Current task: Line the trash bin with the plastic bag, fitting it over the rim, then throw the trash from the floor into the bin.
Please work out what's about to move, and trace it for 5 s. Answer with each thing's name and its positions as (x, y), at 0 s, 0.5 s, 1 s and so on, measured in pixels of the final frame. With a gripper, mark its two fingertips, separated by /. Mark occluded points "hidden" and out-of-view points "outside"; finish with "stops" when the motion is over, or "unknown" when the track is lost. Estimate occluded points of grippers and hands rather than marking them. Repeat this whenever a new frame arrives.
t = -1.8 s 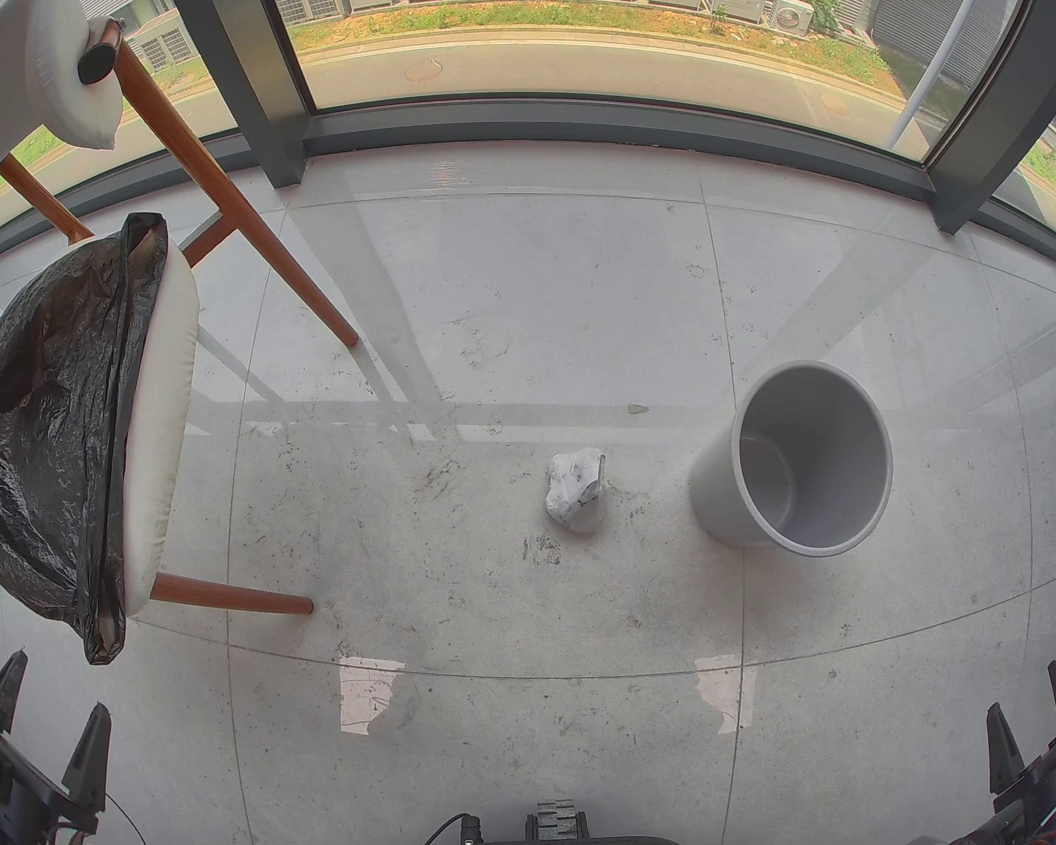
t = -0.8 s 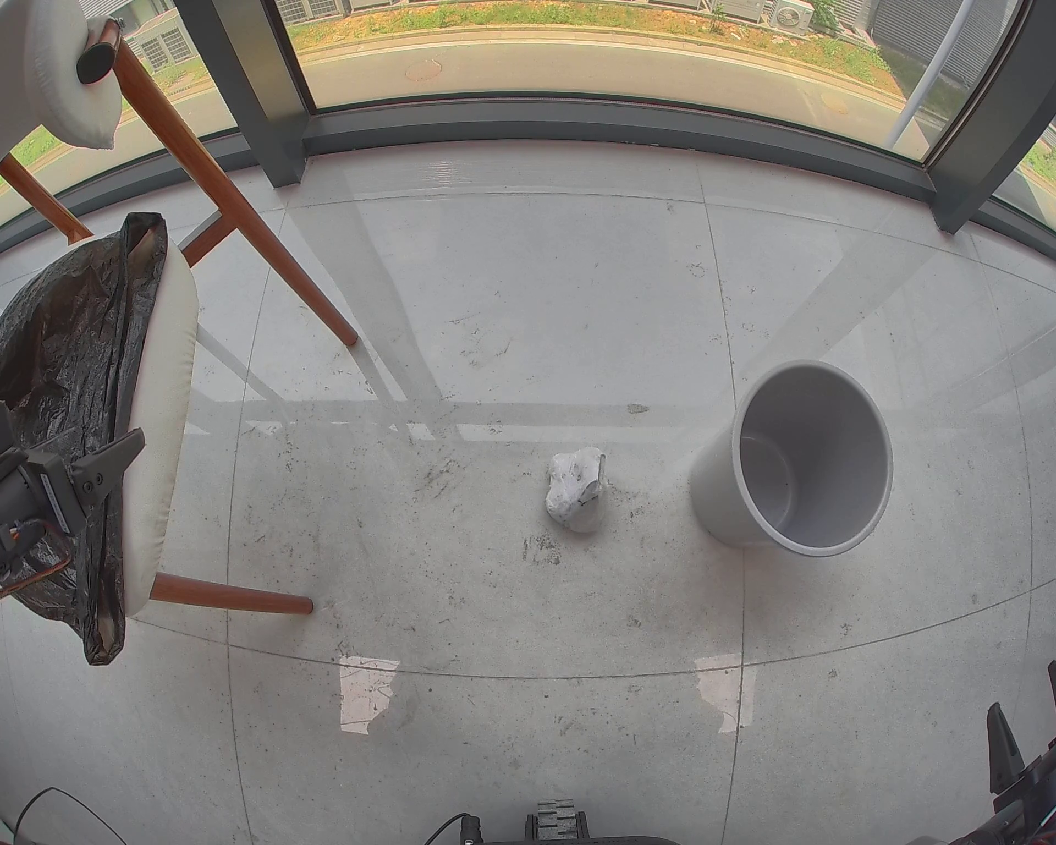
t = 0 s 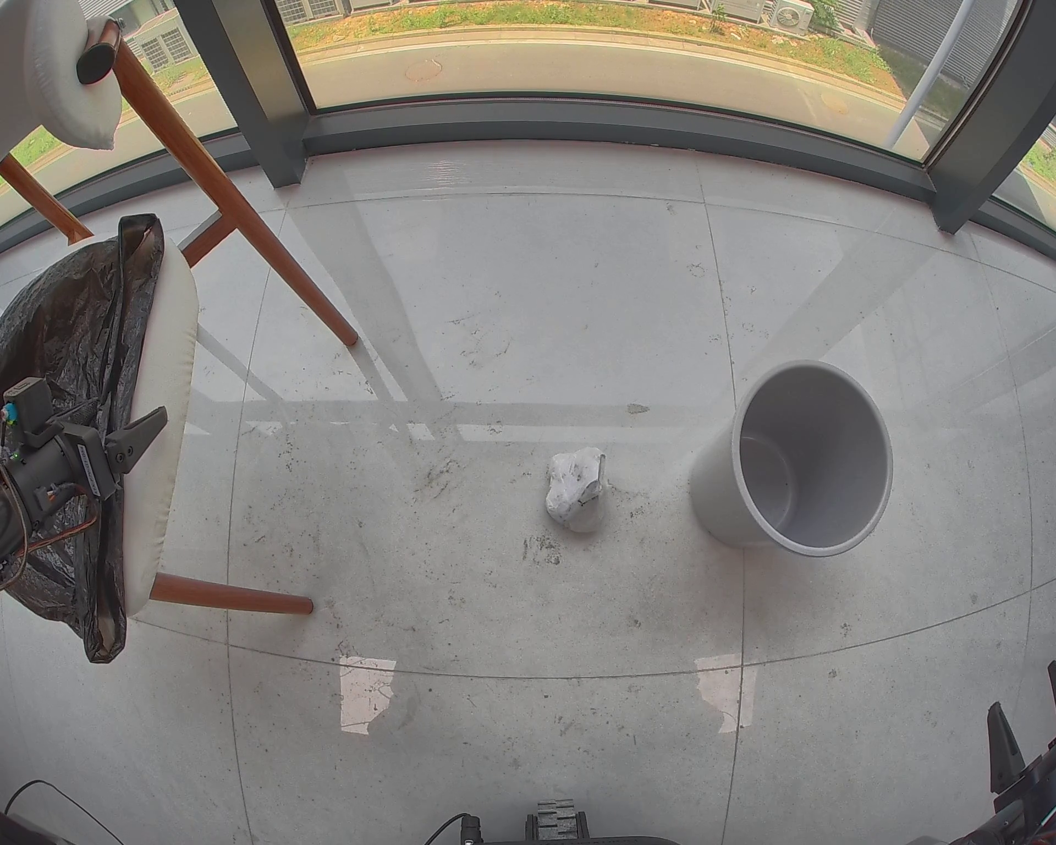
black plastic bag: (69, 432) (69, 436) (89, 451) (108, 467) (139, 478) (173, 487) (221, 464) (276, 461) (337, 459) (395, 459) (443, 473)
crumpled white paper: (576, 488) (576, 488) (576, 488) (576, 488) (573, 488) (569, 488) (506, 491) (436, 497) (393, 500) hidden hidden
robot's left gripper: (99, 412)/(161, 418) (129, 426)/(140, 429) (150, 426)/(155, 426) (164, 419)/(165, 415) (193, 479)/(187, 476) (210, 566)/(201, 566) (197, 585)/(185, 586) (223, 513)/(211, 514) (286, 389)/(275, 389) (381, 426)/(375, 426) (465, 403)/(465, 403)

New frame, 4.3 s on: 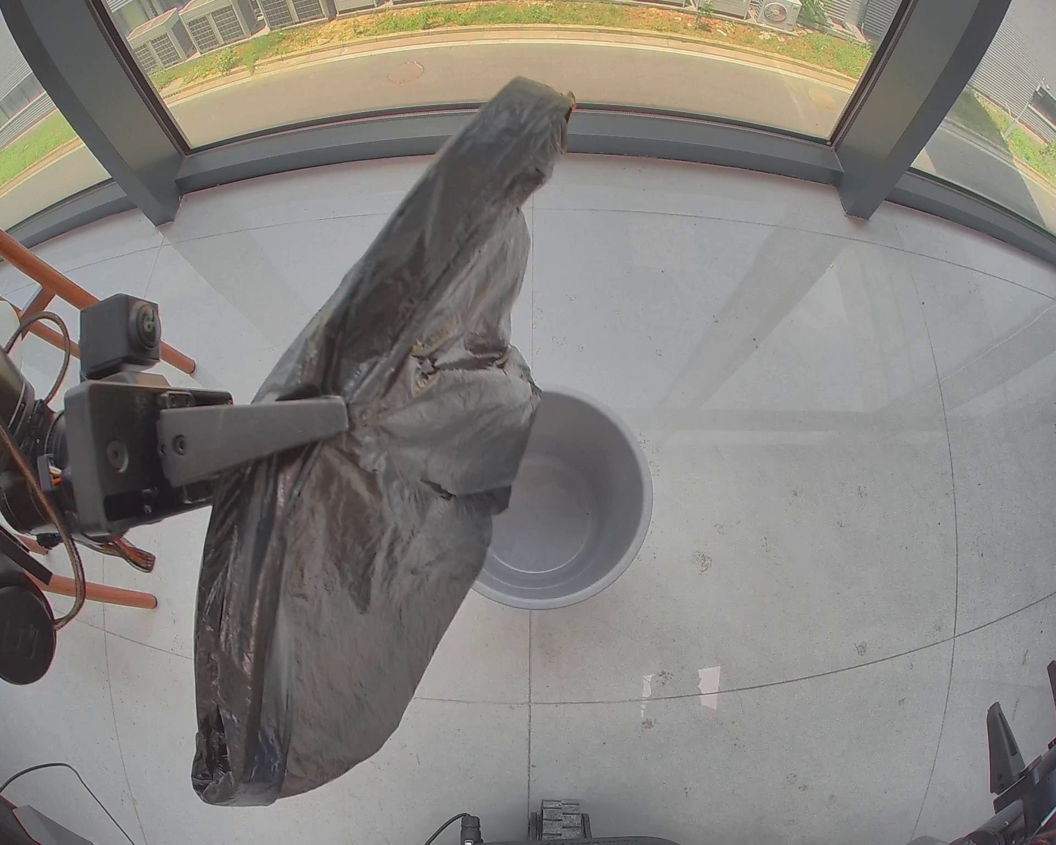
black plastic bag: (376, 454) (424, 468) (471, 481) (491, 468) (490, 495) (507, 497) (515, 497) (518, 499) (520, 500) (526, 506) (541, 520)
robot's left gripper: (346, 410)/(339, 409) (429, 409)/(426, 410) (472, 398)/(474, 396) (470, 375)/(476, 374) (519, 479)/(525, 481) (547, 475)/(554, 479) (568, 493)/(574, 498) (566, 503)/(573, 509) (565, 508)/(572, 514) (565, 512)/(572, 517) (572, 530)/(579, 535)
robot's right gripper: (994, 705)/(1049, 668) (995, 705)/(1050, 668) (995, 705)/(1050, 668) (995, 705)/(1050, 668) (1005, 696)/outside (1011, 579)/(1033, 567) (776, 451)/(836, 486) (625, 449)/(709, 484) (588, 412)/(676, 449) (619, 436)/(627, 439) (652, 445)/(656, 446)

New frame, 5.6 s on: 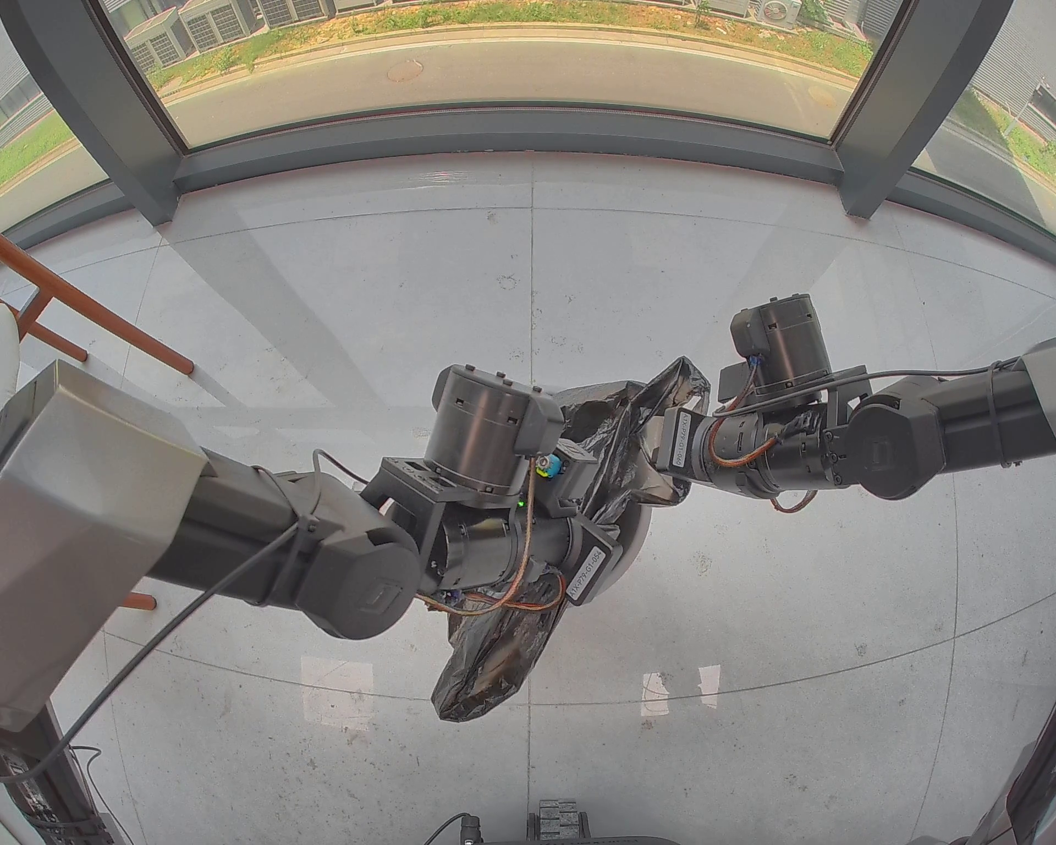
black plastic bag: (569, 520) (580, 521) (579, 517) (579, 518) (573, 507) (566, 496) (562, 484) (560, 481) (549, 487) stops
robot's left gripper: (596, 521)/(611, 532) (560, 507)/(642, 565) (559, 513)/(639, 568) (596, 535)/(599, 537) (581, 499)/(585, 501) (534, 437)/(538, 439) (488, 378)/(492, 380) (479, 371)/(483, 373) (471, 378)/(475, 380) (433, 374)/(437, 375) (370, 386)/(453, 412)
robot's right gripper: (655, 462)/(659, 463) (669, 479)/(672, 480) (661, 454)/(664, 455) (667, 472)/(671, 473) (676, 510)/(679, 510) (649, 468)/(653, 468) (655, 430)/(658, 430) (683, 422)/(686, 422) (649, 451)/(718, 445) (688, 443)/(758, 437) (738, 458)/(805, 450)

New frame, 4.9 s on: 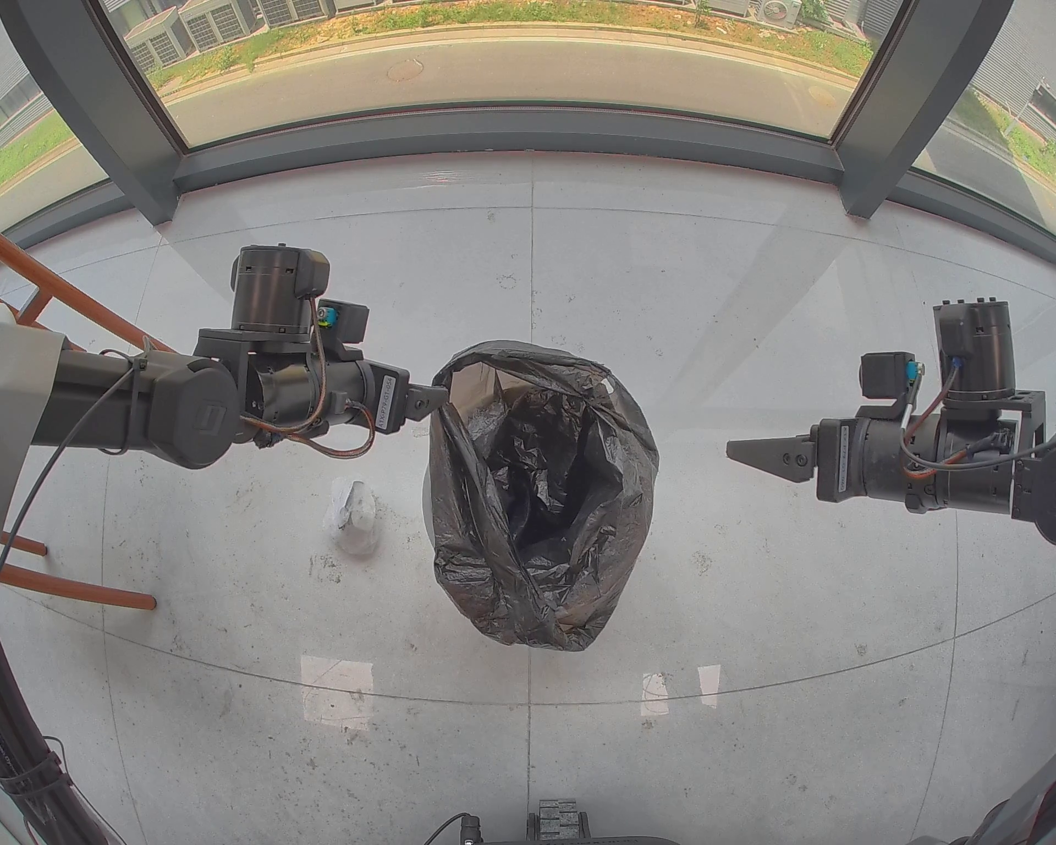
black plastic bag: (541, 490) (542, 492) (543, 493) (543, 494) (542, 496) (533, 494) (520, 488) stops
robot's left gripper: (360, 373)/(442, 396) (431, 460)/(518, 505) (459, 485)/(542, 530) (463, 499)/(543, 540) (469, 494)/(536, 524) (476, 477)/(479, 479) (390, 488)/(393, 489) (338, 495)/(416, 523) (322, 519)/(398, 549) (306, 501)/(378, 524) (324, 452)/(397, 466)
robot's right gripper: (730, 454)/(797, 446) (752, 476)/(817, 466) (749, 484)/(815, 472) (748, 490)/(813, 477) (742, 497)/(807, 487) (744, 506)/(809, 494) (746, 510)/(811, 498) (750, 518)/(814, 505) (752, 523)/(816, 510) (753, 522)/(817, 509) (756, 532)/(820, 517)

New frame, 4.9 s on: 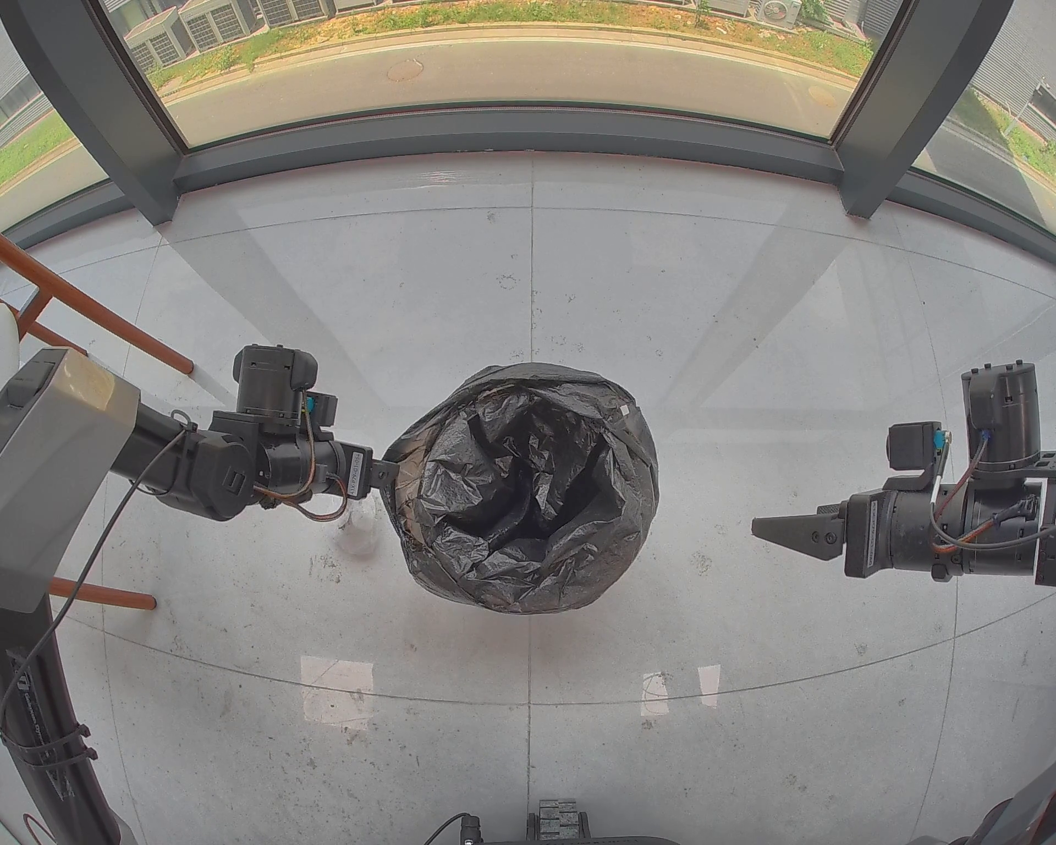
black plastic bag: (523, 488) (528, 480) (538, 479) (538, 482) (538, 482) (538, 480) (606, 480) (625, 490) (637, 495) stops
crumpled white paper: (356, 517) (356, 517) (356, 517) (356, 517) (356, 517) (356, 517) (403, 517) (416, 524) (424, 528) stops
robot's left gripper: (322, 454)/(394, 470) (327, 384)/(402, 394) (393, 367)/(471, 380) (375, 361)/(454, 373) (290, 436)/(366, 447) (267, 441)/(341, 450) (278, 453)/(354, 456) (354, 486)/(430, 494) (385, 502)/(458, 510) (397, 516)/(466, 524) (423, 519)/(428, 519)
robot's right gripper: (755, 531)/(819, 517) (756, 532)/(820, 518) (758, 534)/(821, 519) (761, 544)/(824, 529) (761, 549)/(824, 532) (761, 557)/(824, 540) (759, 555)/(821, 539) (756, 557)/(818, 545) (758, 560)/(820, 549) (763, 556)/(824, 547) (766, 554)/(827, 544)

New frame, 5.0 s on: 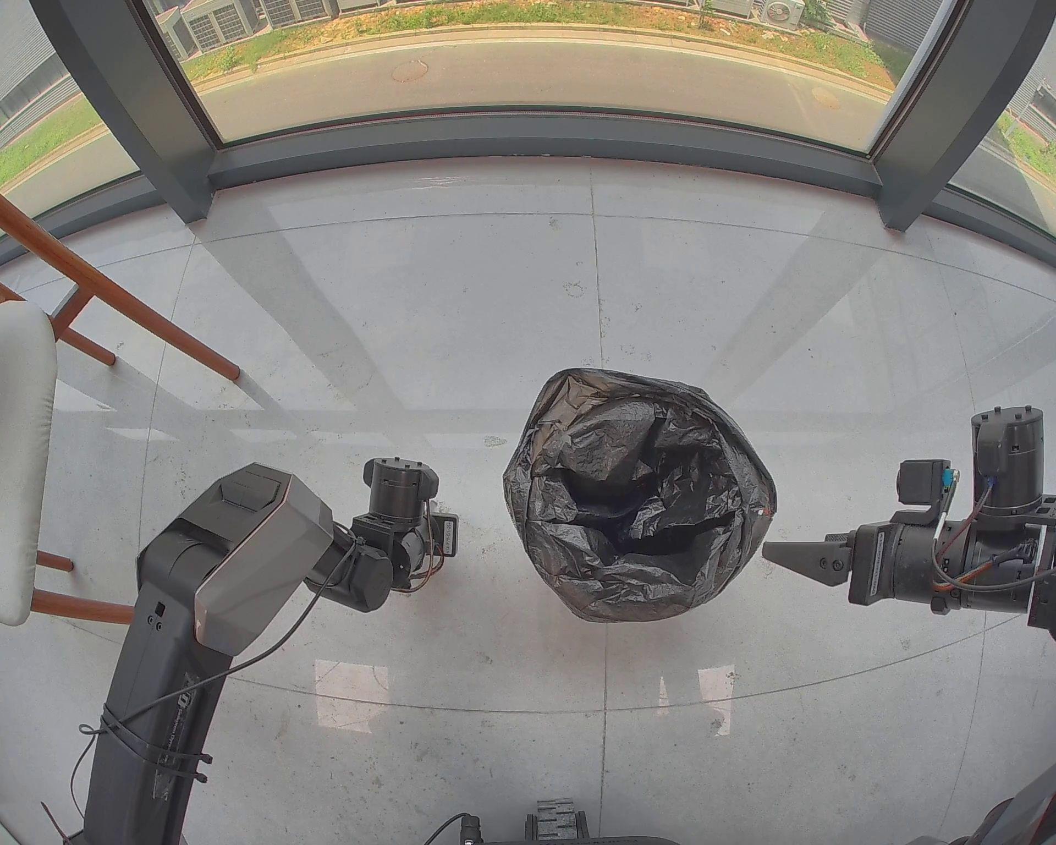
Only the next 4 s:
crumpled white paper: (424, 528) (412, 480) (511, 431) (595, 416) (629, 450) (623, 479) (617, 502) stops
robot's left gripper: (423, 519)/(428, 519) (412, 466)/(418, 467) (496, 370)/(503, 371) (617, 402)/(624, 403) (604, 419)/(701, 442) (477, 358)/(594, 359) (139, 419)/(220, 396) (41, 619)/(109, 618) (36, 711)/(97, 721)
robot's right gripper: (766, 554)/(827, 544) (768, 573)/(830, 562) (774, 600)/(835, 586) (775, 603)/(835, 589) (789, 609)/(848, 594) (879, 602)/(929, 596) (950, 637)/(997, 608) (966, 713)/(1022, 666) (990, 707)/(1047, 668)

